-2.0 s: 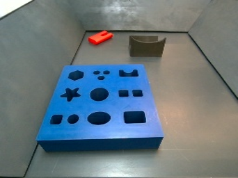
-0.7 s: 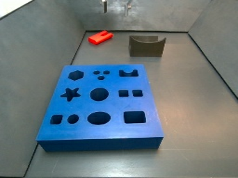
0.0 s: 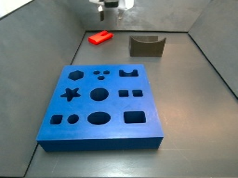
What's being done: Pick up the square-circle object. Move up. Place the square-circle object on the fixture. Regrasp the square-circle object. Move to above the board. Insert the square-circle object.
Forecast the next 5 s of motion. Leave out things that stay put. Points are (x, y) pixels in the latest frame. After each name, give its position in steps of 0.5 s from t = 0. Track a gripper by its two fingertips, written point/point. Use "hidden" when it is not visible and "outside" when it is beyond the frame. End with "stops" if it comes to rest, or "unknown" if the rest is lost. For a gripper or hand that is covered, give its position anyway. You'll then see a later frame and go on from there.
red square-circle peg: (100, 38) (100, 38) (100, 38) (99, 37) (98, 37) (97, 36) (96, 28) (95, 16) (95, 9) hidden (108, 2)
gripper: (118, 26)/(103, 22) (116, 33)/(103, 29) (112, 40)/(100, 35) (108, 39)/(103, 36) (108, 39)/(103, 37) (106, 39)/(101, 36) (106, 30)/(101, 28) (106, 19)/(101, 17) (106, 5)/(100, 3) outside (119, 3)/(109, 3)

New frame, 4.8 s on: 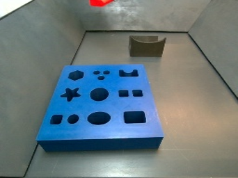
red square-circle peg: (102, 1) (117, 4) (126, 3) (136, 2) (145, 0) (149, 6) (149, 22) (148, 36) (148, 41) stops
gripper: (114, 1)/(105, 0) (125, 5)/(114, 5) (133, 7)/(123, 7) (142, 2)/(131, 3) (151, 2)/(140, 2) (154, 10)/(143, 10) (152, 31)/(142, 31) (151, 45)/(142, 45) (157, 44)/(137, 44) (161, 29)/(139, 29) (164, 17)/(141, 16)

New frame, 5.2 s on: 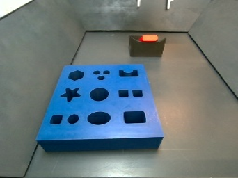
gripper: (166, 11)/(141, 9) (171, 2)/outside (170, 1)/outside outside outside outside outside (161, 9)/(137, 7) (158, 25)/(135, 25) (156, 38)/(135, 39) (157, 40)/(136, 40)

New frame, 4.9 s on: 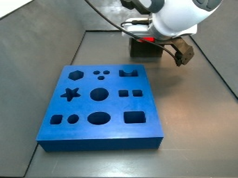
red square-circle peg: (147, 41) (147, 36) (149, 19) hidden hidden hidden hidden (123, 0) (116, 0) (115, 1) (116, 4)
gripper: (157, 40)/(136, 40) (151, 36)/(142, 36) (154, 19)/(144, 20) (158, 0)/(146, 2) outside outside outside outside outside outside outside

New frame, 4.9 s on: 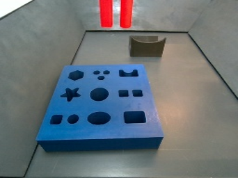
red square-circle peg: (116, 2) (112, 12) (102, 25) (91, 38) (76, 52) (63, 65) (56, 74) (49, 82) (42, 90) (43, 93) (44, 96)
gripper: outside (125, 1)/(102, 2) (115, 21)/(94, 23) (105, 32)/(82, 34) (90, 47)/(66, 50) (78, 58)/(54, 62) (65, 71)/(42, 74) (58, 78)/(34, 82) (58, 82)/(34, 86) (59, 85)/(35, 89) (59, 91)/(36, 94)

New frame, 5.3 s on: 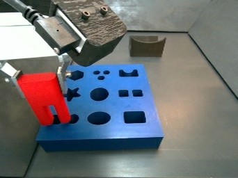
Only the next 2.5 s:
red square-circle peg: (44, 98) (49, 97) (50, 98) (52, 99) stops
gripper: (59, 91)/(36, 94) (64, 90)/(41, 93) (65, 91)/(42, 93) (67, 92)/(45, 95) (69, 92)/(48, 94) (69, 93)/(50, 93)

